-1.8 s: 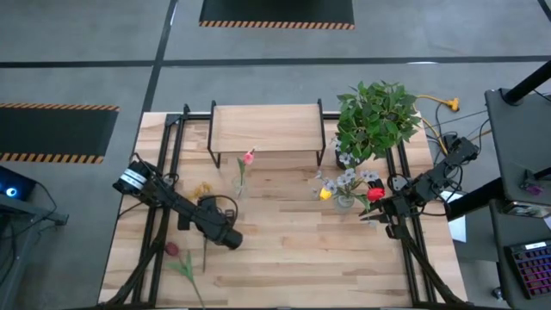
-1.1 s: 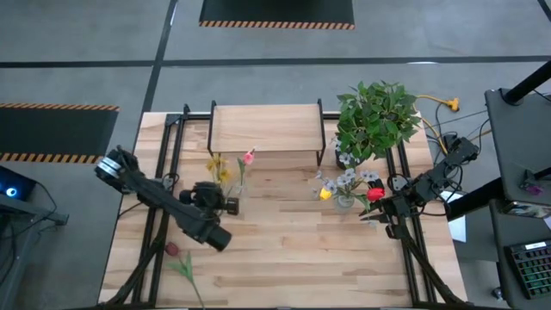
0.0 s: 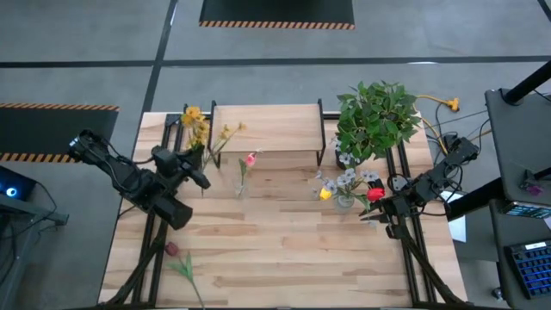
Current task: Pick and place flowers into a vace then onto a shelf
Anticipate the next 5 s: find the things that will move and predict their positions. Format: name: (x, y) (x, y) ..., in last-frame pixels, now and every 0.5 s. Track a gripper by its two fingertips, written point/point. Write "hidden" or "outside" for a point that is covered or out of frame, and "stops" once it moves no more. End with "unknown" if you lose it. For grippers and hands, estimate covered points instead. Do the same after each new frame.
yellow flower sprig: (205, 142) (218, 149) (220, 154) (239, 189) (254, 212) (246, 188) (245, 176) stops
robot's left gripper: (202, 146)/(202, 146) (218, 156)/(218, 156) (216, 156)/(216, 156) (226, 181)/(226, 181) (250, 201)/(250, 201) (240, 181)/(240, 181) (243, 171)/(243, 171) (244, 174)/(244, 174) (243, 170)/(243, 170) (242, 167)/(245, 173) (240, 164)/(246, 178)

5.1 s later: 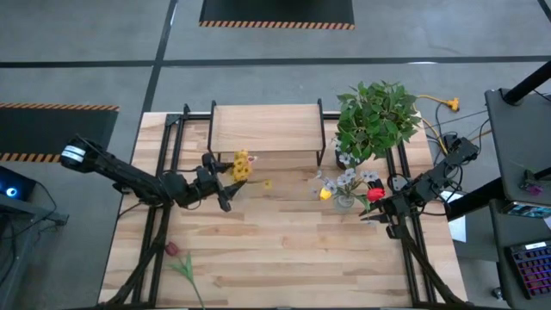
robot's left gripper: (239, 164)/(245, 178) (233, 161)/(239, 175) (230, 157)/(236, 171) (221, 149)/(228, 163) (226, 172)/(232, 184) (223, 201)/(233, 211) (221, 225)/(232, 234) (215, 241)/(228, 248) (193, 258)/(208, 261) (183, 267)/(198, 270) (181, 274)/(196, 277)

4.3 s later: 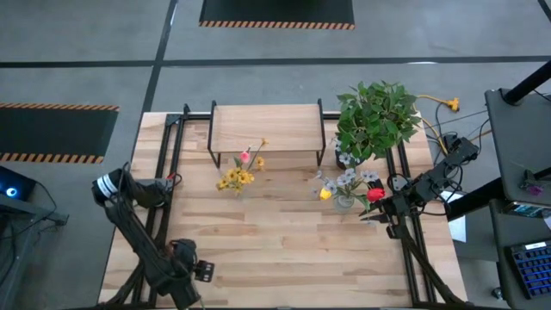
dark red tulip: (183, 269) (183, 269) (183, 269) (186, 268) (194, 257) (212, 243) (227, 228) (234, 220) (245, 224) (232, 211) (219, 198)
robot's left gripper: (184, 265)/(199, 268) (180, 271)/(195, 275) (180, 276)/(195, 280) (183, 269)/(197, 273) (192, 262)/(200, 266) (210, 254)/(210, 255) (227, 240)/(227, 240) (229, 215)/(229, 215) (246, 252)/(246, 252) (237, 226)/(237, 226) (227, 194)/(227, 194)

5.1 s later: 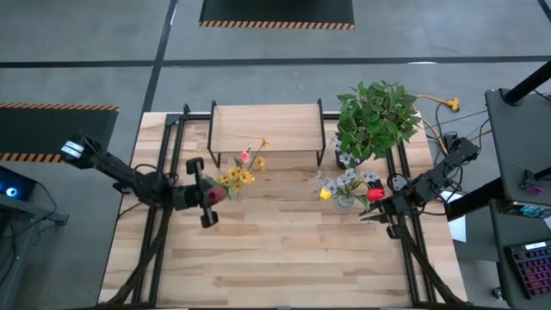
dark red tulip: (216, 195) (233, 185) (238, 179) (238, 175) (235, 176) (233, 176) stops
robot's left gripper: (228, 189)/(228, 189) (240, 183)/(240, 183) (244, 180)/(244, 180) (240, 180)/(240, 180) (235, 166)/(240, 176) (234, 164)/(242, 181) (231, 169)/(237, 188) (226, 167)/(232, 187) (222, 164)/(228, 184) (217, 185)/(220, 202) (217, 194)/(222, 209)

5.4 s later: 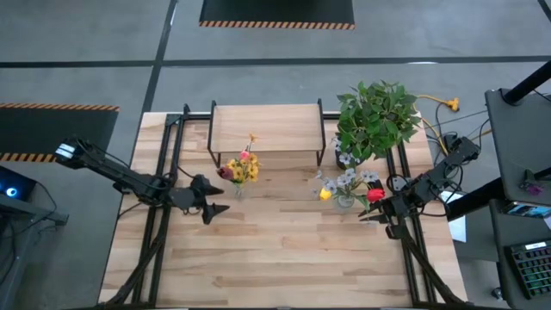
yellow flower sprig: (244, 169) (244, 169) (244, 169) (244, 169) (243, 168) (243, 166) (244, 154) (241, 122) (238, 92) (233, 88) (230, 88)
dark red tulip: (231, 177) (231, 177) (231, 177) (231, 177) (231, 177) (232, 177) (237, 168) (243, 134) (248, 102) (243, 98) (241, 97)
pink tulip: (242, 165) (242, 165) (242, 165) (242, 165) (242, 165) (241, 163) (240, 152) (235, 120) (230, 91) (226, 90) (223, 91)
slim clear glass vase: (240, 188) (240, 188) (240, 188) (240, 188) (240, 187) (240, 184) (243, 175) (239, 149) (236, 124) stops
robot's left gripper: (223, 192)/(228, 206) (228, 180)/(233, 198) (233, 178)/(239, 196) (241, 178)/(248, 195) (239, 173)/(248, 188) (241, 176)/(246, 184) (252, 169)/(257, 177) (251, 137)/(259, 144) (232, 110)/(241, 114) (229, 108)/(239, 111) (226, 109)/(236, 112)

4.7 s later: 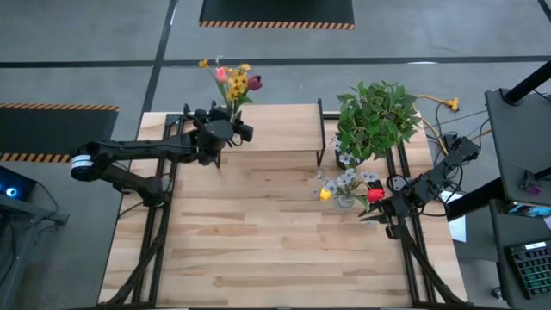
robot's left gripper: (228, 108)/(237, 111) (227, 110)/(238, 114) (221, 109)/(239, 118) (229, 138)/(242, 154) (232, 169)/(233, 179) (225, 176)/(225, 176) stops
robot's right gripper: (360, 220)/(359, 218) (360, 220)/(359, 218) (360, 220)/(359, 218) (360, 220)/(359, 218) (362, 218)/(361, 216) (360, 221)/(356, 210) (358, 214)/(354, 202) (357, 207)/(356, 197) (351, 210)/(353, 201) (347, 206)/(351, 197) (342, 201)/(347, 192)

